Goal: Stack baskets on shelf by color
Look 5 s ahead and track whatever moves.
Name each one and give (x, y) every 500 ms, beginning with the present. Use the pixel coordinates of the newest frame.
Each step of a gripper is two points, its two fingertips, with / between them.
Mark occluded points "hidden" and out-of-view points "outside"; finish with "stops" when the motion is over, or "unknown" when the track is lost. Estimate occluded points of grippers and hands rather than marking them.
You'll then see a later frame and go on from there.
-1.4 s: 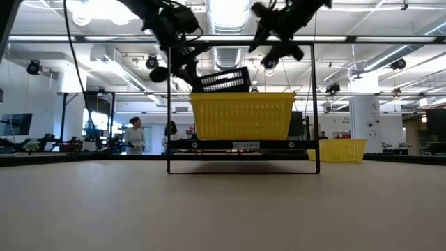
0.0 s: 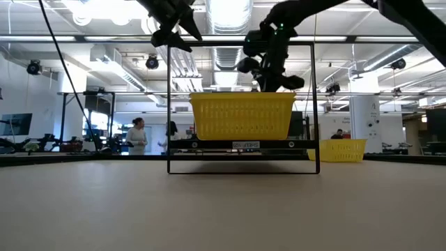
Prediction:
yellow plastic basket: (337, 151) (337, 151) (337, 151) (337, 151) (337, 151) (337, 151) (337, 151) (329, 143) (322, 99) (286, 48) (263, 59)
robot's left gripper: (192, 50)/(201, 40) (189, 56)/(197, 47) (185, 58)/(192, 49) (185, 57)/(193, 47) (185, 57)/(194, 47) (187, 56)/(196, 45) (193, 52)/(201, 37) (199, 50)/(207, 34) (202, 43)/(209, 27) (193, 30)/(198, 18) (185, 45)/(189, 34)
robot's right gripper: (265, 108)/(265, 108) (263, 121)/(264, 121) (273, 113)/(284, 115) (268, 111)/(268, 111) (267, 113)/(267, 113) (325, 121)/(329, 121) (315, 144)/(316, 143) (320, 156)/(320, 156) (333, 108)/(333, 108) (301, 56)/(301, 56) (275, 62)/(275, 62)

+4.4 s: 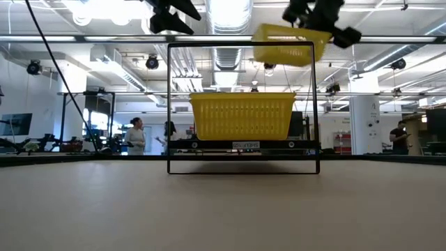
yellow plastic basket: (242, 116) (242, 116) (242, 116) (242, 116) (243, 116) (244, 116) (245, 116) (248, 116) (251, 116) stops
yellow plastic basket: (291, 45) (268, 57) (245, 69) (242, 85) (243, 107) (244, 112) (245, 112) (248, 112) (251, 112) stops
robot's left gripper: (193, 33)/(200, 20) (188, 40)/(192, 29) (181, 50)/(184, 39) (182, 47)/(185, 35) (182, 47)/(185, 34) (159, 93)/(163, 76) (157, 127)/(166, 107) (188, 125)/(202, 101) (168, 120)/(184, 100) (190, 120)/(204, 104) (194, 114)/(208, 96)
robot's right gripper: (308, 63)/(309, 63) (276, 57)/(276, 57) (274, 81)/(274, 81) (276, 99)/(276, 99) (275, 100)/(289, 103) (300, 109)/(307, 111) (288, 120)/(288, 120) (292, 120)/(292, 120) (309, 110)/(309, 110) (281, 117)/(281, 117) (286, 117)/(286, 117)

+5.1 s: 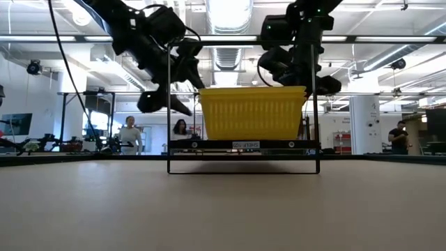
robot's left gripper: (191, 113)/(204, 95) (188, 124)/(202, 114) (203, 119)/(216, 109) (206, 118)/(219, 108) (198, 115)/(210, 106) (189, 100)/(200, 88) (166, 114)/(174, 98) (174, 99)/(182, 82) (170, 62)/(174, 43) (171, 61)/(178, 40) (183, 58)/(190, 35)
robot's right gripper: (290, 117)/(290, 117) (275, 132)/(275, 132) (270, 129)/(270, 129) (272, 128)/(272, 128) (282, 115)/(282, 115) (282, 117)/(282, 117) (293, 104)/(293, 104) (285, 98)/(285, 98) (326, 48)/(326, 48) (350, 25)/(350, 25) (383, 36)/(383, 36)

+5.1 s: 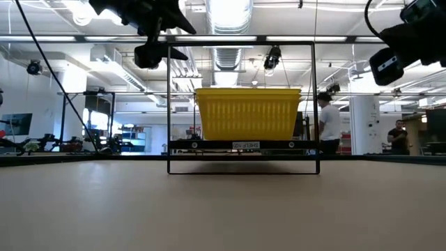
robot's left gripper: (186, 57)/(192, 34) (193, 49)/(198, 28) (163, 11)/(163, 10) (135, 41)/(135, 41) (124, 49)/(124, 49) (99, 57)/(99, 57) (98, 70)/(98, 70) (99, 80)/(99, 80) (99, 85)/(99, 85) stops
robot's right gripper: (384, 46)/(383, 46) (366, 69)/(366, 69) (363, 76)/(363, 76) (363, 76)/(363, 76) (363, 76)/(363, 76) (363, 76)/(363, 76) (363, 75)/(363, 75) (363, 75)/(363, 75) stops

